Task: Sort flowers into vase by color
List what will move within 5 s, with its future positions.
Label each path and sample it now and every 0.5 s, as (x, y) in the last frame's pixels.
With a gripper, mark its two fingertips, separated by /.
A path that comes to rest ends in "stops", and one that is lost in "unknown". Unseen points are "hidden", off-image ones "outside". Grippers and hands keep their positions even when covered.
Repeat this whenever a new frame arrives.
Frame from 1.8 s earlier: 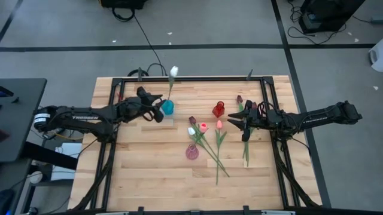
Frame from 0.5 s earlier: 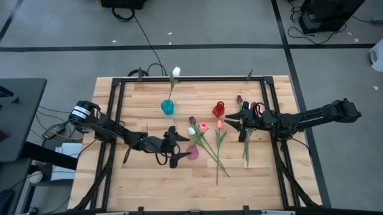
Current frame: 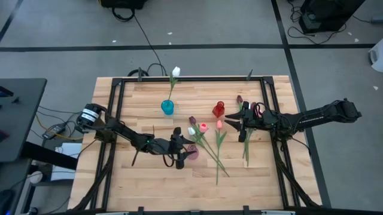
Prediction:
pink glass vase: (192, 152) (193, 142) (198, 118) (199, 108) stops
pink tulip: (199, 135) (198, 124) (201, 94) (205, 83) (206, 84) (205, 85) stops
robot's left gripper: (196, 143)/(197, 151) (196, 133)/(198, 137) (200, 104)/(203, 109) (201, 97)/(204, 101) (200, 98)/(204, 102) (199, 97)/(205, 104) (193, 101)/(200, 110) (198, 134)/(203, 141) (213, 143)/(218, 148) (216, 144)/(221, 149) (215, 146)/(216, 148)

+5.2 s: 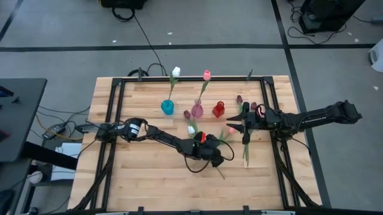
pink tulip: (217, 142) (215, 137) (205, 127) (209, 126) (223, 130) (214, 139) (216, 138) (218, 138) (215, 132) (199, 109) (195, 90)
robot's left gripper: (214, 147)/(215, 147) (212, 138)/(212, 138) (201, 130)/(201, 130) (203, 131)/(203, 131) (216, 136)/(216, 136) (217, 136)/(217, 137) (216, 135)/(218, 142) (215, 131)/(218, 137) (216, 130)/(216, 130) (202, 106)/(202, 107) (195, 85)/(196, 86)
robot's right gripper: (227, 124)/(227, 119) (234, 126)/(233, 122) (234, 133)/(234, 129) (227, 135)/(226, 130) (220, 136)/(219, 131) (220, 138)/(219, 130) (219, 136)/(218, 128) (219, 136)/(218, 128) (224, 133)/(223, 125) (229, 130)/(228, 123) (229, 130)/(228, 123)

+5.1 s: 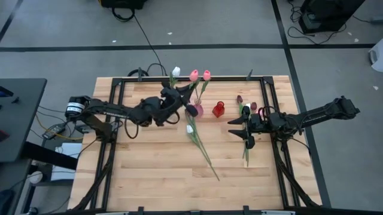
pink tulip: (204, 86) (203, 89) (202, 92) stops
pink tulip: (195, 87) (195, 85) (196, 83) (199, 82) (203, 81) stops
robot's left gripper: (195, 83)/(196, 84) (196, 87)/(197, 88) (195, 82)/(196, 82) (198, 83)/(199, 84) (190, 85)/(196, 90) (191, 118)/(196, 122) (198, 144)/(202, 146) (199, 145)/(201, 146) (194, 143)/(200, 144) stops

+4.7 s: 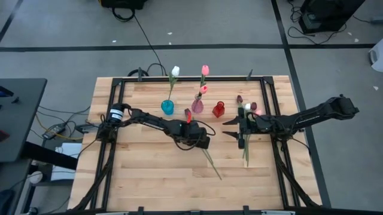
white tulip: (202, 147) (201, 147) (199, 146) (196, 139) (186, 118) (174, 100) (163, 87) (159, 82) (160, 82) (161, 83) (166, 84)
dark red tulip: (196, 132) (201, 129) (204, 127) stops
robot's left gripper: (194, 141)/(200, 142) (195, 141)/(198, 141) (199, 138)/(199, 138) (196, 134)/(196, 134) (186, 114)/(186, 114) (176, 107)/(176, 107) (159, 87)/(159, 87) (157, 82)/(157, 82) (157, 81)/(157, 81) (160, 85)/(160, 85) (162, 90)/(164, 92)

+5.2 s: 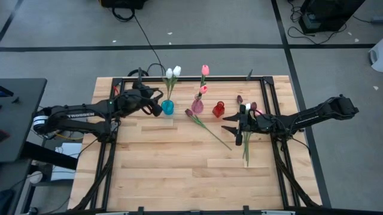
pink tulip: (201, 93) (201, 93) (201, 93) (201, 93) (201, 93) (201, 93) (201, 93) (201, 93) (203, 91) (205, 88) (207, 85)
dark red tulip: (204, 127) (204, 127) (204, 127) (200, 131) (191, 138) (188, 139) (188, 138) (199, 138) (213, 125) (225, 103) (235, 85)
robot's left gripper: (159, 89)/(163, 94) (173, 116)/(177, 122) (188, 131)/(191, 137) (185, 137)/(188, 144) (182, 142)/(185, 147) (183, 142)/(187, 146) (186, 139)/(190, 143) (189, 143)/(189, 143) (217, 122)/(217, 122) (227, 98)/(227, 98) (233, 86)/(233, 86)
robot's right gripper: (221, 126)/(223, 119) (220, 130)/(222, 123) (213, 132)/(215, 126) (207, 135)/(209, 129) (198, 150)/(199, 144) (210, 134)/(212, 127) (216, 129)/(218, 122) (224, 126)/(227, 120) (237, 116)/(240, 111) stops

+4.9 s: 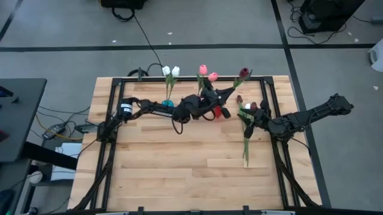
dark red tulip: (235, 85) (235, 82) (235, 85) (236, 91) (234, 98) (235, 99) (235, 99) (235, 99) (235, 99) (233, 100) (199, 103)
red glass vase: (218, 110) (218, 110) (218, 110) (218, 110) (218, 110) (218, 110) (218, 110) (218, 110) (218, 110) (217, 111) (209, 116)
dark red tulip: (243, 118) (243, 118) (243, 118) (243, 118) (243, 118) (243, 118) (243, 118) (243, 118) (242, 119) (238, 130) (240, 139)
white tulip: (247, 130) (247, 130) (247, 130) (247, 130) (247, 130) (247, 130) (247, 130) (247, 130) (247, 130) (244, 139) (251, 149)
robot's left gripper: (234, 88)/(234, 88) (233, 85)/(233, 85) (234, 88)/(234, 88) (232, 93)/(234, 95) (225, 102)/(229, 106) (223, 130)/(224, 136) (208, 131)/(209, 137) (198, 130)/(198, 135) (193, 131)/(194, 136) (193, 134)/(193, 139) (193, 135)/(194, 140)
robot's right gripper: (238, 114)/(241, 109) (238, 114)/(241, 109) (237, 116)/(239, 111) (237, 116)/(239, 111) (237, 116)/(240, 112) (238, 118)/(241, 115) (238, 125)/(242, 123) (241, 121)/(246, 118) (242, 124)/(244, 123) (238, 134)/(238, 134) (243, 143)/(243, 143)

